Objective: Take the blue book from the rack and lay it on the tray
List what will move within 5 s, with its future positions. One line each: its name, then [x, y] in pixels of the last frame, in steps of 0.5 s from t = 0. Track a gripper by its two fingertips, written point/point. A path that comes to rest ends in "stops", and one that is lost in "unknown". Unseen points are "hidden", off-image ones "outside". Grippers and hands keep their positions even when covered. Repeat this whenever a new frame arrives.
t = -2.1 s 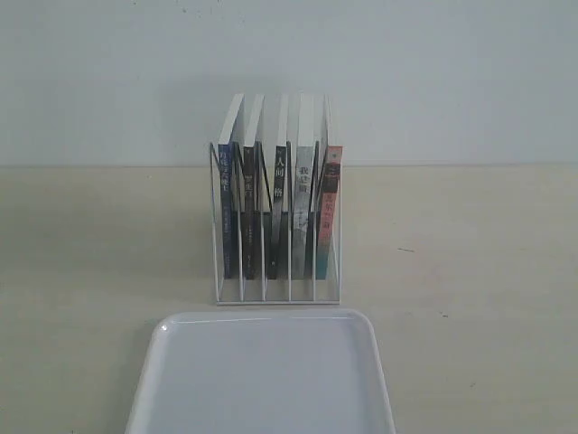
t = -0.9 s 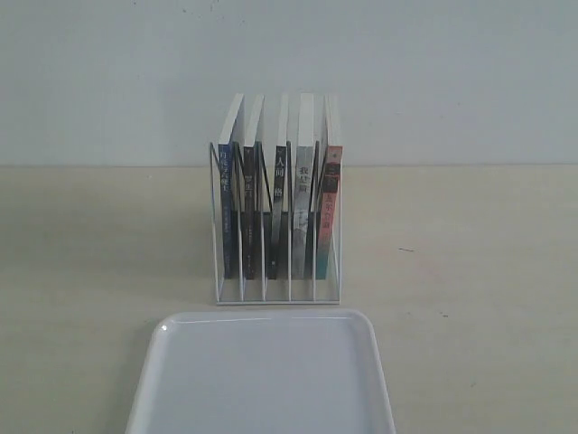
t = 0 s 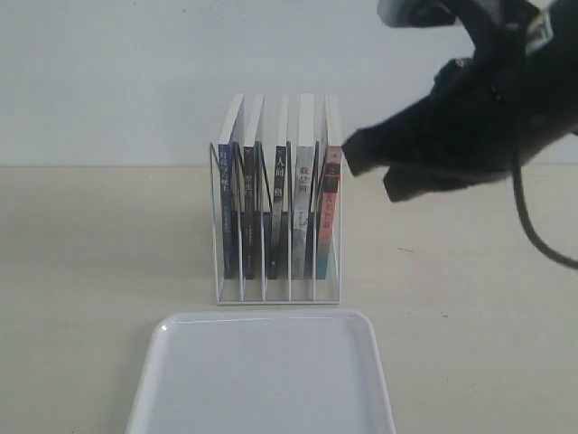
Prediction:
red and teal book: [329, 186] [329, 186] [329, 186] [327, 186] [328, 186] [329, 186] [329, 187] [335, 186] [341, 155] [343, 138] [335, 184]
robot's right gripper: [397, 194]/[399, 194] [319, 115]/[361, 109] [336, 113]/[373, 111] [311, 125]/[346, 126] [311, 119]/[346, 119] [320, 109]/[355, 108] [320, 135]/[354, 133] [332, 138]/[347, 137] [344, 77]/[361, 78] [348, 74]/[366, 74] [337, 129]/[352, 129]

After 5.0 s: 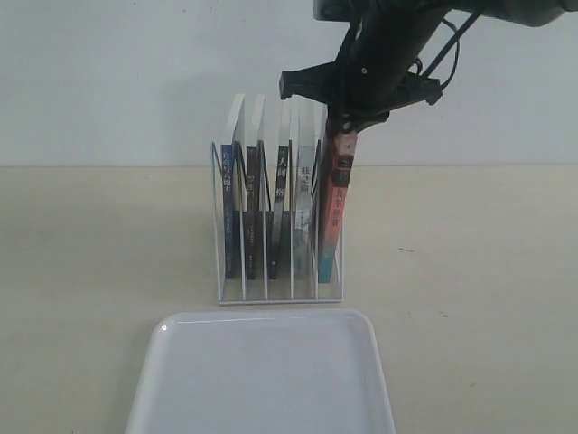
red and teal book: [335, 184] [334, 196] stops
black book with white title: [280, 185] [279, 185] [279, 185] [279, 185] [279, 185] [279, 185] [275, 185] [281, 185] [283, 142] [283, 152] [284, 176]
robot's right gripper: [337, 129]/[352, 129] [322, 121]/[356, 122] [250, 68]/[290, 70] [259, 99]/[294, 98] [272, 109]/[295, 108] [269, 126]/[296, 125] [267, 139]/[293, 138] [277, 143]/[287, 142] [283, 84]/[294, 84] [289, 64]/[301, 65] [285, 121]/[295, 121]

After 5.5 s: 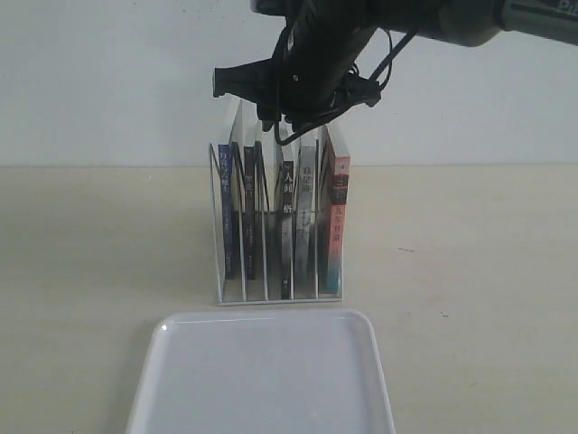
blue book: [232, 184] [232, 184] [232, 184] [232, 184] [232, 184] [229, 185] [233, 185] [236, 185] [236, 163] [238, 123] [250, 70]
robot's right gripper: [271, 123]/[301, 124] [220, 92]/[254, 93] [194, 106]/[228, 107] [207, 118]/[239, 117] [210, 137]/[241, 136] [210, 139]/[240, 139] [213, 141]/[242, 140] [223, 141]/[235, 141] [225, 131]/[237, 131] [229, 51]/[241, 51] outside

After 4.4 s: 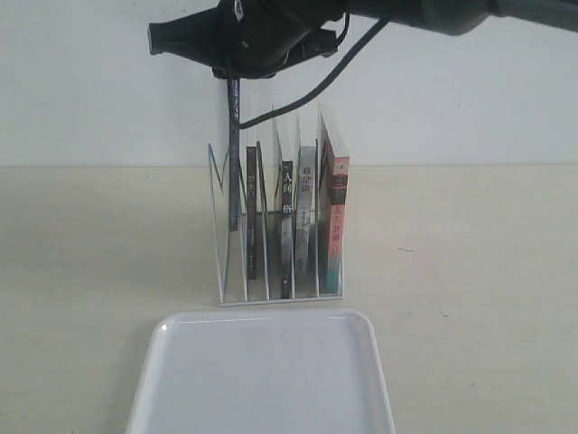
blue book: [236, 134] [247, 81] [250, 58] [299, 68] [372, 152] [400, 264] [401, 288] [401, 288] [400, 289] [379, 293] [364, 296]
robot's right gripper: [228, 67]/[240, 67] outside outside outside [399, 12]/[417, 11] [434, 189]/[450, 188] [432, 213]/[447, 213] [432, 221]/[447, 221] [432, 225]/[446, 225] [408, 232]/[422, 231] [386, 245]/[401, 242]

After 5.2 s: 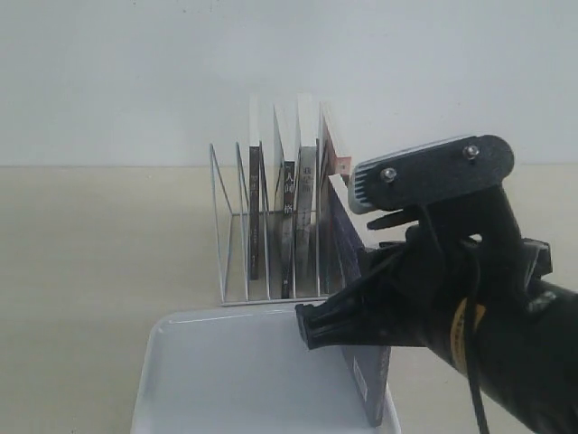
blue book: [359, 297] [337, 302] [318, 307] [296, 322] [269, 369] [257, 391] stops
robot's right gripper: [372, 255]/[387, 251] [334, 270]/[348, 264] [310, 281]/[325, 274] [274, 330]/[319, 309] [221, 309]/[269, 289] [224, 297]/[272, 278] [255, 270]/[255, 270] [266, 282]/[266, 281] [267, 283]/[267, 283] [289, 393]/[290, 393] [452, 380]/[452, 380]

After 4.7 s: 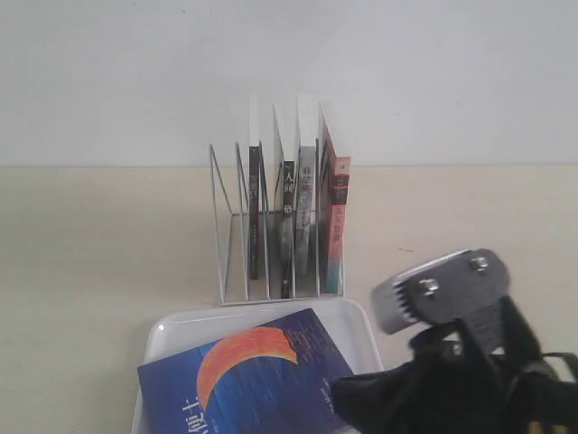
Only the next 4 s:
robot's right gripper: [335, 398]/[336, 398] [547, 370]/[547, 370] outside outside outside outside stops

